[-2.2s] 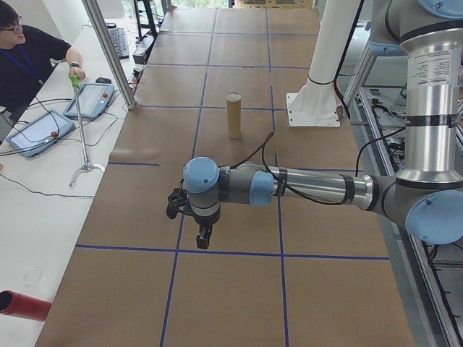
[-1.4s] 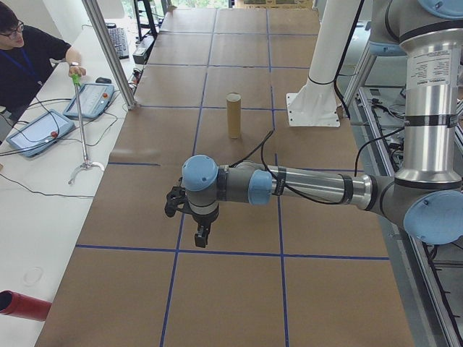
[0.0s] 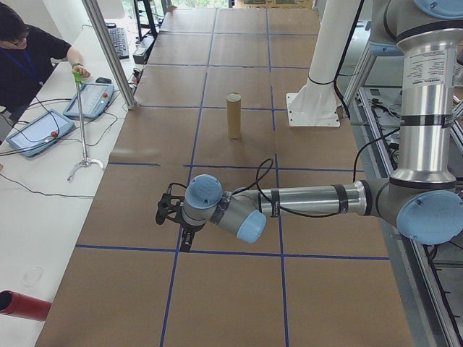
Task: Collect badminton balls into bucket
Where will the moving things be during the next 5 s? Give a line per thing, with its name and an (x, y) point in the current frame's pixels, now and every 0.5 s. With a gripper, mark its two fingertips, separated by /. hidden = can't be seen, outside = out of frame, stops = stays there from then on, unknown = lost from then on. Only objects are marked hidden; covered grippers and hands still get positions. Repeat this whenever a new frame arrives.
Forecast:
white shuttlecock: hidden hidden hidden hidden hidden hidden hidden hidden (225, 173) (219, 149) (213, 124)
black robot gripper: (184, 252)/(187, 247) (196, 235)/(198, 230) (208, 217)/(210, 213) (219, 202)/(221, 197) (222, 201)/(223, 197) (224, 200)/(225, 196) (224, 192)/(225, 188) (224, 183)/(225, 179) (224, 173)/(225, 169) (217, 147)/(219, 144) (211, 120)/(212, 117)

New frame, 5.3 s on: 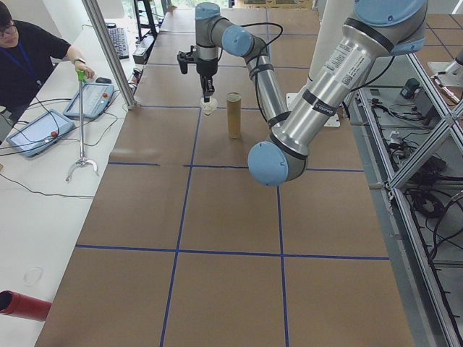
white shuttlecock: (208, 106) (218, 95) (225, 87) (228, 85) (231, 83) (233, 88) (234, 93) (234, 98) (234, 98) (234, 98) hidden
black robot gripper: (206, 102)/(208, 99) (215, 92)/(216, 89) (222, 83)/(224, 80) (225, 81)/(226, 79) (228, 80)/(229, 77) (229, 85)/(231, 82) (231, 90)/(232, 87) (231, 93)/(232, 90) (219, 93)/(219, 90) (204, 107)/(205, 103) (185, 146)/(186, 141)

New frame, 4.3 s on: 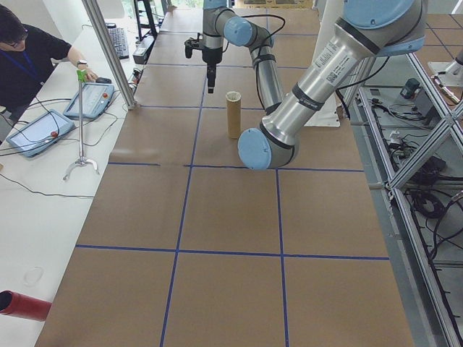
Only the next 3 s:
black robot gripper: (211, 93)/(211, 90) (191, 132)/(193, 128) (186, 182)/(187, 178) (190, 234)/(192, 230) (191, 240)/(193, 236) (193, 246)/(195, 242) (194, 251)/(196, 247)

